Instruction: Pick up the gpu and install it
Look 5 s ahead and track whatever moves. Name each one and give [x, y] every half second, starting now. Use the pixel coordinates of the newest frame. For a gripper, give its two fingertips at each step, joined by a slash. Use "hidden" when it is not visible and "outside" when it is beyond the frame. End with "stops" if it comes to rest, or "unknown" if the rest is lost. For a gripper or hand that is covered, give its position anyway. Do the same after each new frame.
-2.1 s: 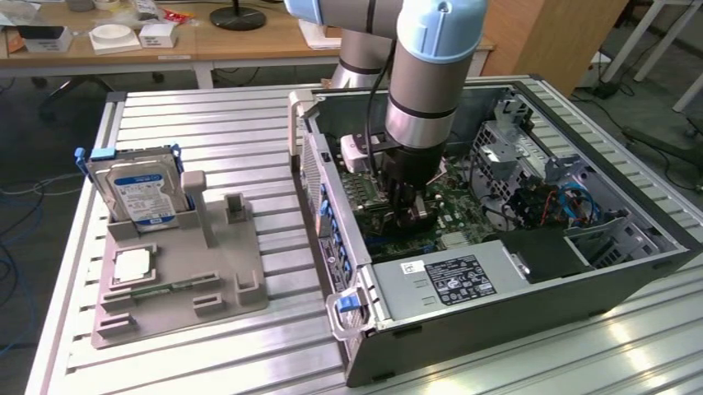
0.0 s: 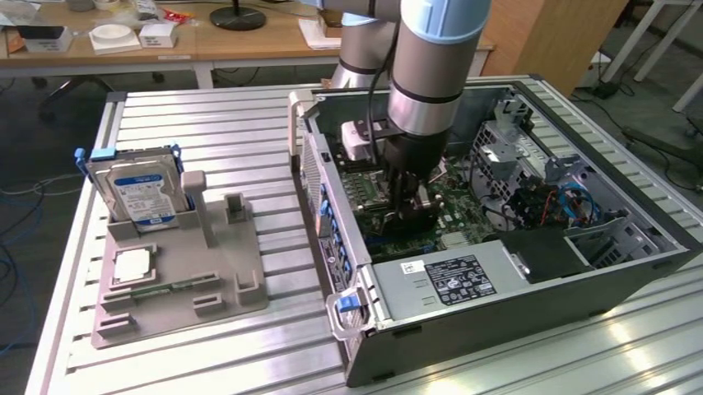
gripper: [394, 213]/[399, 225] [395, 208]/[401, 220] [397, 203]/[403, 215] [397, 203]/[403, 214] [400, 208]/[400, 209] [400, 208]/[400, 208] [395, 209]/[395, 209] stops

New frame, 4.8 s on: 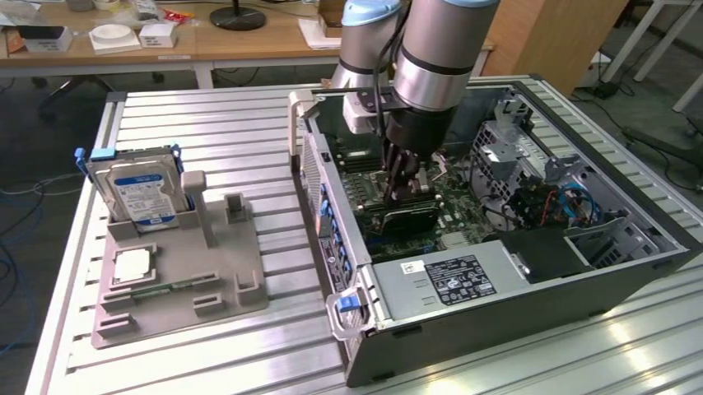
gripper: [390, 207]/[390, 207] [390, 207]/[390, 207] [390, 207]/[390, 207] [383, 208]/[383, 208] [378, 209]/[378, 209] [368, 210]/[368, 211] [364, 208]/[364, 209] [362, 205]/[362, 205] [357, 201]/[357, 201] [351, 200]/[351, 200] [350, 200]/[350, 200]

